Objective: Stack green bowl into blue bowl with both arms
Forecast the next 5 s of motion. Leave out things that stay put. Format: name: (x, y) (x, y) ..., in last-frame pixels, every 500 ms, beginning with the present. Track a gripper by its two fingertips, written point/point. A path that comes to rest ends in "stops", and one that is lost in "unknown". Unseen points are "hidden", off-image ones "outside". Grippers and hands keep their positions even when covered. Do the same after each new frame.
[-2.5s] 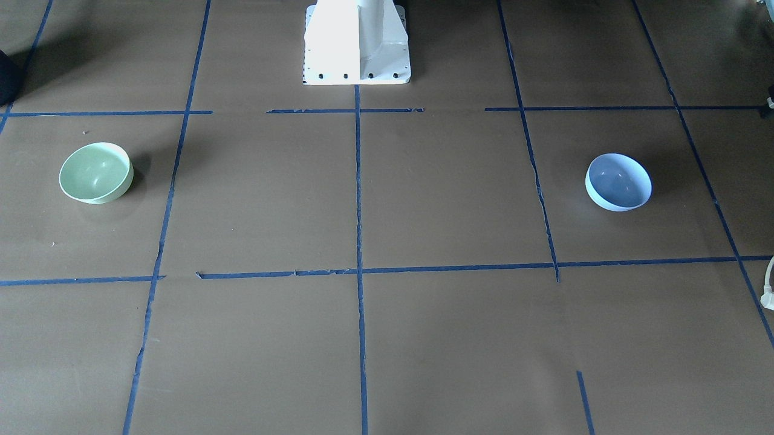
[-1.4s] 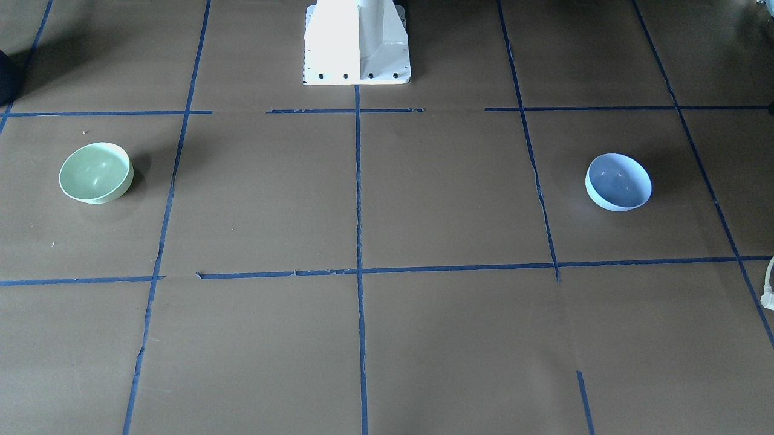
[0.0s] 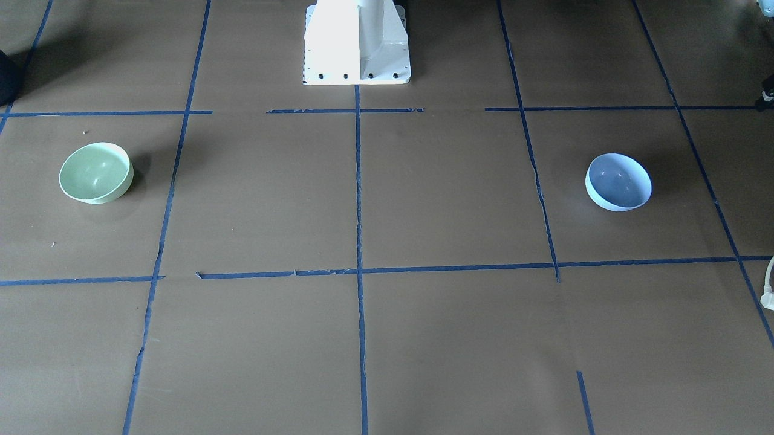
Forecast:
blue bowl: (618, 182) (618, 182) (610, 184) (578, 189) (547, 194) (484, 191) (419, 187) (359, 184) stops
robot's left gripper: outside/(755, 109) (738, 136)/(699, 133) (694, 162)/(658, 159) (656, 182)/(626, 178) (577, 196)/(573, 196) (450, 190)/(448, 190) (387, 182)/(385, 182) (387, 184)/(383, 184) (414, 169)/(394, 167) (436, 146)/(401, 140) (435, 144)/(400, 138)
robot's right gripper: outside outside outside outside outside outside outside outside outside (28, 172)/outside (91, 174)/(53, 182)

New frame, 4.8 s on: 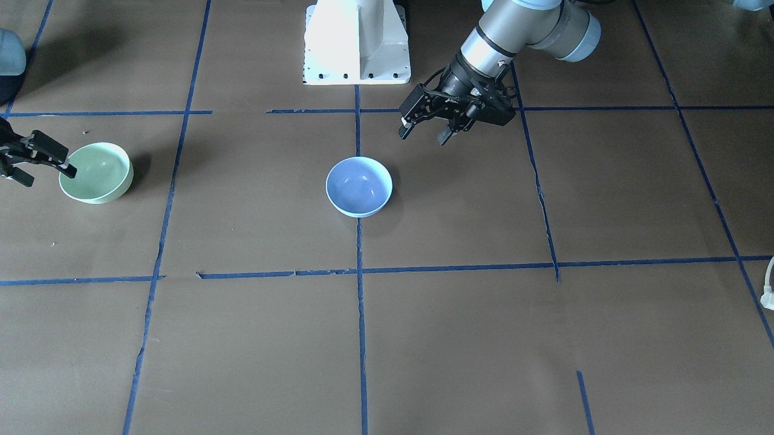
green bowl: (96, 173) (100, 172) (105, 172) (173, 171) (268, 171) (337, 172) (356, 177) (359, 181) (362, 185) stops
robot's left gripper: (436, 145)/(401, 139) (435, 144)/(399, 138) (434, 144)/(399, 138) (435, 144)/(400, 138) (440, 143)/(405, 136) (466, 134)/(433, 127) (472, 134)/(438, 128) (472, 135)/(439, 130) (478, 138)/(445, 132) (560, 142)/(526, 136) (717, 161)/(678, 149)
robot's right gripper: (74, 175)/(35, 183) (97, 176)/(59, 183) (94, 181)/(69, 184) (125, 183)/(124, 183) (244, 175)/(243, 175) (322, 169)/(320, 169) (329, 176)/(328, 176) (342, 178)/(320, 178) (268, 173)/(237, 171) (102, 178)/(67, 181) outside

